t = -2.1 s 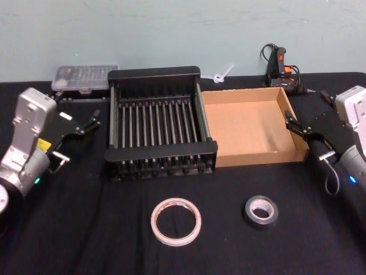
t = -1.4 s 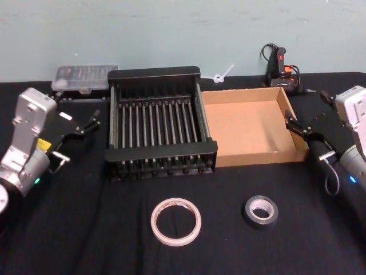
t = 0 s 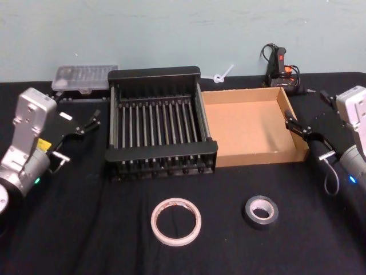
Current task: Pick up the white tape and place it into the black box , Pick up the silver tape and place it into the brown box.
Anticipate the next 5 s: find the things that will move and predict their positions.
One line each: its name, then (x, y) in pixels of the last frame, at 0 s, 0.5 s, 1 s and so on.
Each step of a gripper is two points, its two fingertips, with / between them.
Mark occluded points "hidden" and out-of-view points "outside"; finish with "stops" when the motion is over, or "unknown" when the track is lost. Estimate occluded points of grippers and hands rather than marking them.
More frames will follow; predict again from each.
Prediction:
robot's right gripper: (290, 110)/(324, 94) (285, 112)/(318, 96) (274, 120)/(307, 104) (260, 150)/(292, 132) (258, 182)/(288, 164) (262, 201)/(290, 183) (262, 207)/(290, 189) (262, 206)/(290, 189) (262, 205)/(289, 188) (267, 201)/(283, 192) (275, 198)/(279, 196)

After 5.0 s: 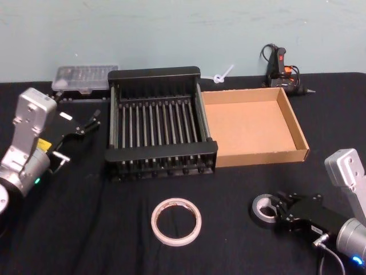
silver tape roll: (267, 211) (267, 208) (267, 188) (268, 153) (266, 119) (258, 96) (254, 104) (249, 111) (250, 119) stops
robot's right gripper: (275, 198)/(279, 196) (275, 196)/(279, 194) (275, 174)/(279, 172) (279, 137)/(283, 134) (276, 100)/(280, 97) (264, 83)/(268, 81) (259, 90)/(262, 88) (256, 95)/(259, 93) (250, 96)/(263, 90) (245, 99)/(269, 87) (244, 99)/(270, 87)

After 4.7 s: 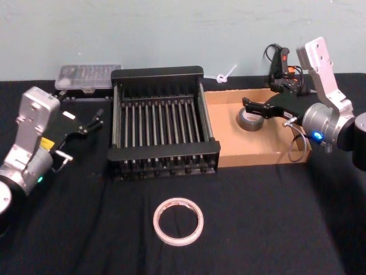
robot's right gripper: (244, 99)/(270, 86) (245, 98)/(271, 84) (245, 113)/(270, 95) (241, 158)/(262, 133) (226, 192)/(243, 164) (203, 194)/(217, 165) (183, 192)/(197, 164) (177, 200)/(189, 172) (177, 210)/(188, 181) (175, 214)/(187, 185) (175, 216)/(187, 187)

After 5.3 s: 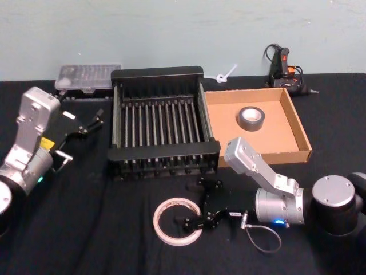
white tape roll: (177, 222) (179, 223) (181, 224) (182, 223) (182, 218) (181, 200) (179, 165) (177, 129) (175, 108) (173, 109) (171, 109)
robot's right gripper: (175, 217)/(187, 187) (175, 215)/(186, 188) (178, 207)/(183, 195) (182, 203)/(183, 199) (182, 200)/(183, 196) (184, 182)/(186, 178) (189, 142)/(190, 138) (186, 103)/(187, 100) (185, 86)/(187, 83) (180, 92)/(183, 90) (179, 94)/(181, 92)

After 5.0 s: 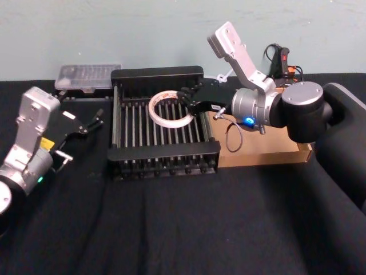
white tape roll: (171, 109) (176, 137) stops
robot's right gripper: (179, 94)/(181, 92) (174, 96)/(183, 88) (169, 101)/(188, 84) (168, 102)/(190, 83) (175, 96)/(198, 78) (210, 85)/(237, 69) (245, 96)/(274, 83) (251, 110)/(280, 98) stops

